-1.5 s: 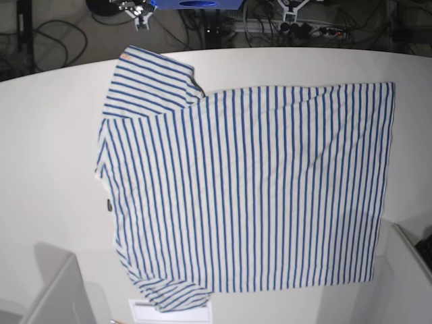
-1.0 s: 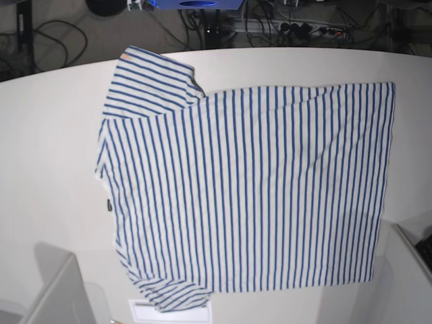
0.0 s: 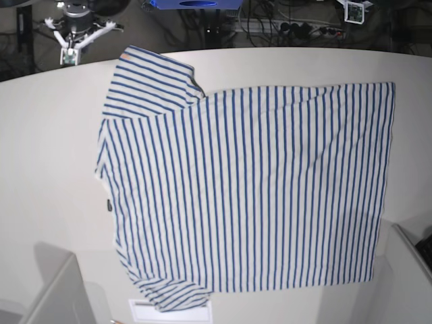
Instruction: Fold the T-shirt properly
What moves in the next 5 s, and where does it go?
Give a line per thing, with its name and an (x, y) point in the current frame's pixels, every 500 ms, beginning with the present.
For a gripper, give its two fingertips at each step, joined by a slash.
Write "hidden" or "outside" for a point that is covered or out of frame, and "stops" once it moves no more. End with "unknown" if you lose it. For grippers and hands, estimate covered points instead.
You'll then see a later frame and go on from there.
blue and white striped T-shirt: (239, 185) (239, 185) (239, 185) (239, 185) (239, 185) (239, 185) (239, 185) (239, 185) (241, 179) (246, 172) (248, 178)
robot's left gripper: (347, 32)/(347, 32) (346, 54)/(346, 54) (362, 69)/(332, 70) (378, 60)/(353, 65) (406, 65)/(387, 76) (402, 68)/(388, 82) (389, 92)/(376, 105) (378, 97)/(378, 97) (378, 87)/(378, 87) (383, 81)/(383, 81) (382, 110)/(382, 110)
robot's right gripper: (81, 55)/(81, 55) (121, 98)/(111, 96) (98, 108)/(84, 98) (128, 98)/(114, 90) (125, 88)/(124, 88) (125, 87)/(125, 86) (125, 86)/(125, 86) (125, 87)/(125, 86) (121, 79)/(120, 79) (124, 90)/(124, 89) (119, 127)/(119, 126)

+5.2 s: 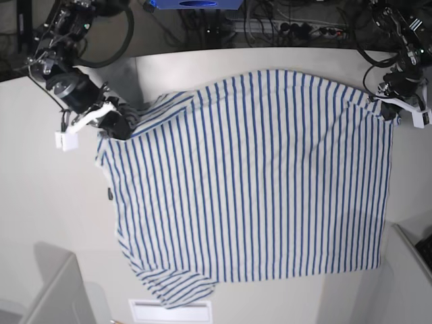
blue and white striped T-shirt: (248, 181) (251, 197) (251, 204) (250, 207) (250, 209) (250, 212) stops
robot's left gripper: (385, 118)/(385, 119) (390, 137)/(389, 138) (379, 152)/(379, 152) (379, 164)/(378, 164) (377, 186)/(376, 187) (388, 186)/(387, 186) (380, 192)/(379, 193) (389, 197)/(375, 204) (410, 166)/(390, 182) (400, 115)/(386, 133) (392, 134)/(381, 154)
robot's right gripper: (121, 141)/(120, 141) (119, 171)/(118, 171) (119, 192)/(119, 192) (131, 212)/(131, 211) (133, 216)/(133, 216) (131, 223)/(131, 223) (128, 216)/(127, 215) (116, 219)/(108, 210) (91, 188)/(85, 176) (103, 152)/(99, 137) (104, 164)/(100, 149)

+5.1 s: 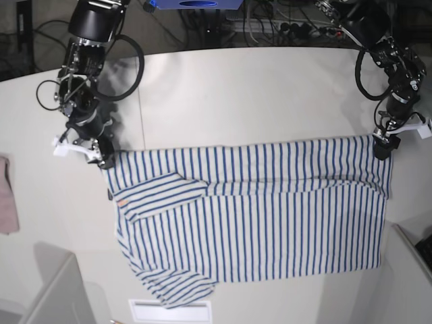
blue and white striped T-shirt: (248, 214) (248, 212) (247, 209) (245, 198) (243, 182) (242, 172) (240, 156) (239, 143) (238, 140) stops
robot's left gripper: (390, 137)/(381, 157) (393, 139)/(386, 157) (384, 147)/(384, 147) (387, 129)/(386, 130) (389, 116)/(389, 116) (400, 114)/(399, 114) (395, 92)/(395, 93) (393, 73)/(392, 73) (393, 72)/(392, 73) (409, 65)/(388, 74) outside/(413, 122)
robot's right gripper: (102, 165)/(99, 150) (102, 171)/(98, 157) (98, 161)/(97, 159) (87, 145)/(87, 143) (84, 129)/(83, 128) (77, 121)/(77, 120) (79, 91)/(78, 90) (72, 88)/(71, 87) (73, 86)/(73, 84) (71, 87)/(66, 74) (70, 149)/(64, 137)

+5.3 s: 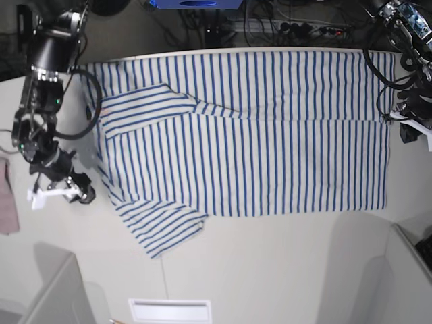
robot's left gripper: (407, 140)/(403, 141) (405, 140)/(404, 140) (405, 139)/(404, 139) (420, 152)/(392, 162) (401, 193)/(375, 204) (395, 197)/(372, 212) (384, 198)/(378, 202) (375, 198)/(374, 199) (385, 203)/(384, 203) (388, 200)/(387, 200) (389, 195)/(388, 195)
robot's right gripper: (84, 201)/(76, 190) (108, 228)/(92, 218) (136, 226)/(118, 219) (128, 219)/(128, 219) (124, 218)/(124, 218) (125, 218)/(124, 218) (121, 218)/(120, 217) (115, 219)/(115, 219) (110, 225)/(109, 225) (111, 221)/(110, 221) (106, 218)/(106, 218)

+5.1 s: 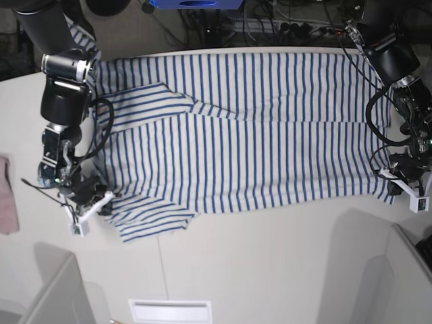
blue and white striped T-shirt: (236, 136) (238, 134) (238, 130) (237, 124) (235, 119) (234, 113) (232, 109) (232, 107) (232, 105) stops
robot's left gripper: (390, 194)/(389, 194) (406, 199)/(405, 199) (405, 186)/(404, 186) (410, 166)/(409, 166) (405, 165)/(404, 165) (395, 153)/(394, 153) (396, 161)/(395, 161) (385, 139)/(384, 139) (387, 127)/(386, 127) (375, 117)/(374, 117) (388, 118)/(387, 118)
robot's right gripper: (106, 217)/(106, 217) (107, 226)/(106, 226) (108, 217)/(108, 217) (106, 200)/(106, 200) (105, 190)/(104, 190) (90, 177)/(90, 177) (90, 168)/(90, 168) (88, 147)/(87, 147) (92, 135)/(92, 135) (94, 121)/(93, 121) (92, 118)/(91, 118)

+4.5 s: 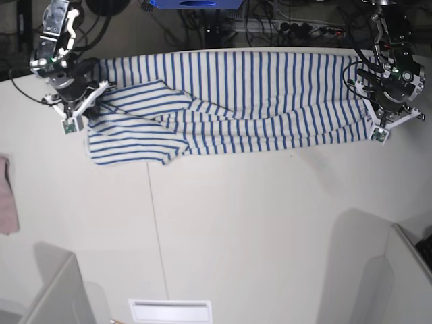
blue and white striped T-shirt: (232, 104) (232, 102) (233, 99) (233, 94) (234, 93) (234, 94) (233, 104) (231, 123) stops
robot's left gripper: (375, 117)/(374, 117) (387, 118)/(386, 118) (389, 108)/(388, 108) (389, 103)/(388, 103) (414, 106)/(391, 97) (411, 112)/(411, 112) (367, 128)/(367, 128) (369, 153)/(369, 153) (391, 154)/(391, 154) (407, 134)/(407, 134) (405, 131)/(405, 131)
robot's right gripper: (94, 121)/(94, 121) (92, 119)/(91, 119) (92, 114)/(91, 114) (87, 106)/(86, 106) (94, 99)/(76, 101) (118, 120)/(118, 121) (112, 129)/(112, 129) (100, 156)/(100, 156) (101, 181)/(70, 185) (101, 178)/(81, 180) (101, 174)/(93, 176)

